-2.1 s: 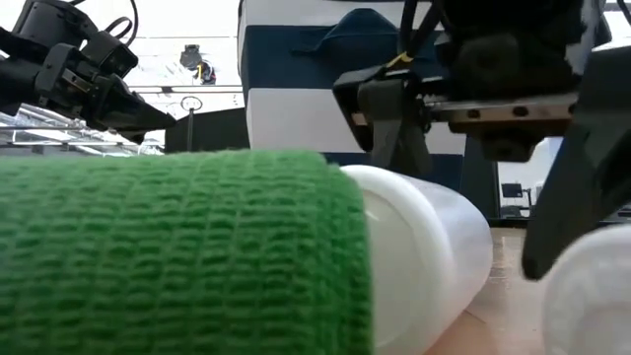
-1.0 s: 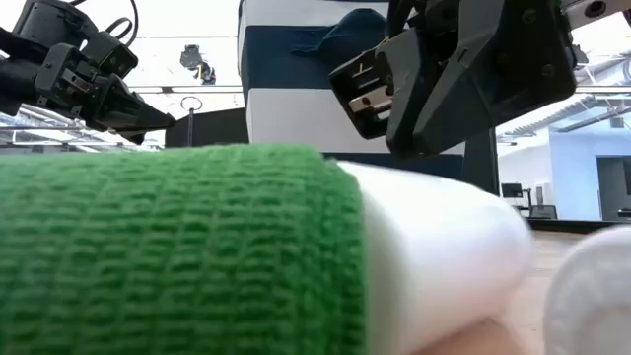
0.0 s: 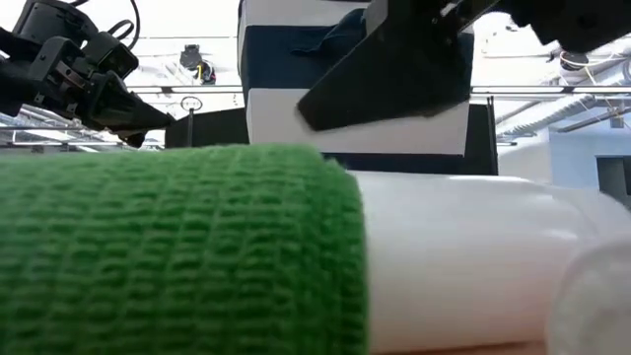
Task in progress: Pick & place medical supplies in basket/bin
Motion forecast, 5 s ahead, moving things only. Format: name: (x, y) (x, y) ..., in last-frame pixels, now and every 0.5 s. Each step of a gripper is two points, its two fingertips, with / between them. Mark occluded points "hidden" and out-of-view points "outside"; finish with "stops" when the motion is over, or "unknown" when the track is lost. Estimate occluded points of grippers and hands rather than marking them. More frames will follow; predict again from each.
white plastic bottle: (461, 264) (441, 252) (459, 155) (526, 14) (557, 5) hidden hidden hidden hidden hidden hidden
robot's right gripper: (497, 30)/(379, 121) (450, 226)/(379, 226) (440, 153)/(401, 176) outside outside outside outside (314, 100)/(314, 106) (349, 198)/(343, 200) (355, 195)/(350, 198) (352, 89)/(351, 96)

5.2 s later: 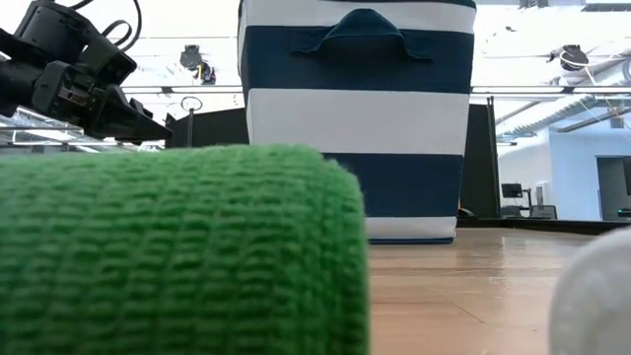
robot's left gripper: (169, 135)/(166, 134) (172, 134)/(170, 133) (178, 135)/(177, 135) (178, 137)/(176, 137) (176, 133)/(174, 132) (174, 27)/(171, 24) outside (151, 137)/outside (74, 262)/outside (87, 298)/outside (81, 52)/(32, 30)
robot's right gripper: (372, 30)/(368, 40) outside outside (520, 13)/(520, 13) (513, 32)/(513, 32) (516, 37)/(515, 37) (497, 35)/(497, 35) stops

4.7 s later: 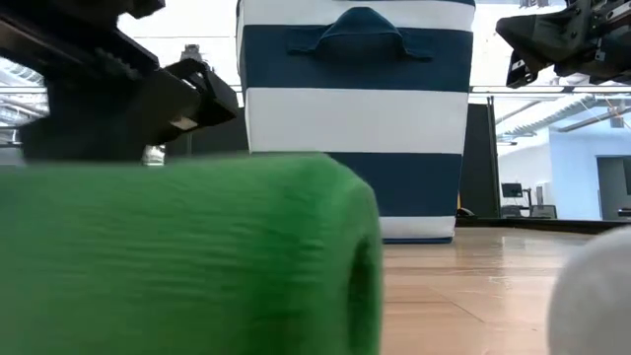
green bandage roll: (185, 270) hidden hidden (168, 24) (184, 4) hidden hidden hidden hidden hidden hidden
robot's left gripper: (43, 299)/outside outside outside (169, 64)/(165, 58) (194, 22)/(192, 15) (307, 50)/(309, 48) (351, 138)/(352, 138) (354, 184)/(356, 185) (353, 165)/(355, 165) (295, 17)/(288, 1) (184, 31)/(184, 31)

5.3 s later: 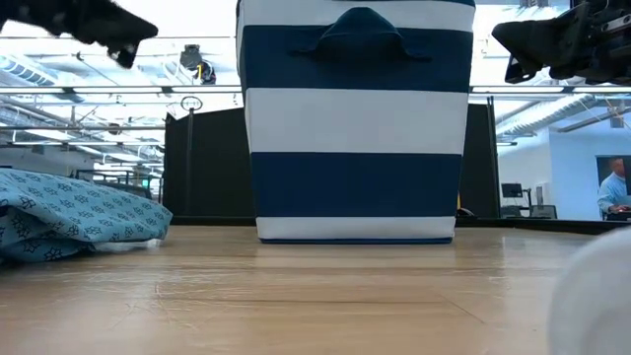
round white container: (611, 308) (611, 308) (611, 308) (611, 308) (611, 308) (611, 308) (611, 308) (611, 308) (611, 308) (614, 310) (623, 318)
robot's left gripper: (159, 36)/(159, 36) (151, 31)/(151, 31) (152, 48)/(152, 48) (158, 65)/(156, 64) (157, 71)/(155, 69) stops
robot's right gripper: (494, 37)/(494, 37) (494, 37)/(494, 37) (494, 37)/(494, 37) outside outside outside outside outside outside outside outside

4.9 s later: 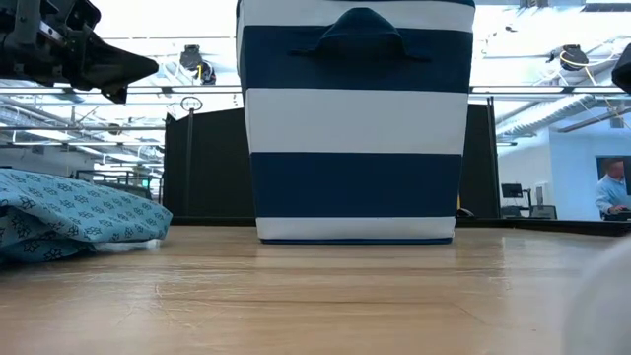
robot's left gripper: (157, 70)/(155, 69) (158, 64)/(156, 63) (158, 64)/(156, 63) (158, 65)/(156, 63) (157, 66)/(156, 65) (157, 72)/(155, 70) (157, 72)/(155, 70) (155, 82)/(153, 81) (155, 82)/(153, 81) (155, 82)/(153, 81) (156, 87)/(155, 86)
robot's right gripper: outside outside outside outside outside outside (327, 33)/(329, 39) (315, 132)/(315, 136) (337, 197)/(335, 200) (331, 185)/(330, 187) (336, 72)/(335, 80)

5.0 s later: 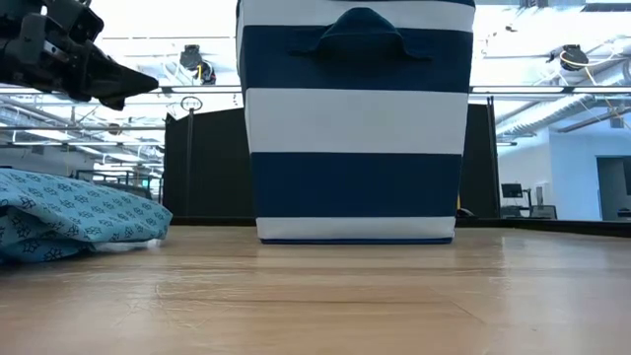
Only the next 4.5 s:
robot's left gripper: (156, 87)/(155, 86) (155, 88)/(154, 88) (155, 84)/(155, 84) (155, 85)/(155, 85) (155, 85)/(155, 85) (147, 73)/(147, 73) (148, 82)/(147, 82) (147, 89)/(146, 88) stops
robot's right gripper: (336, 72)/(335, 80) outside outside (490, 23)/(490, 23) (488, 42)/(488, 42) (488, 47)/(488, 47) (489, 55)/(489, 55) stops

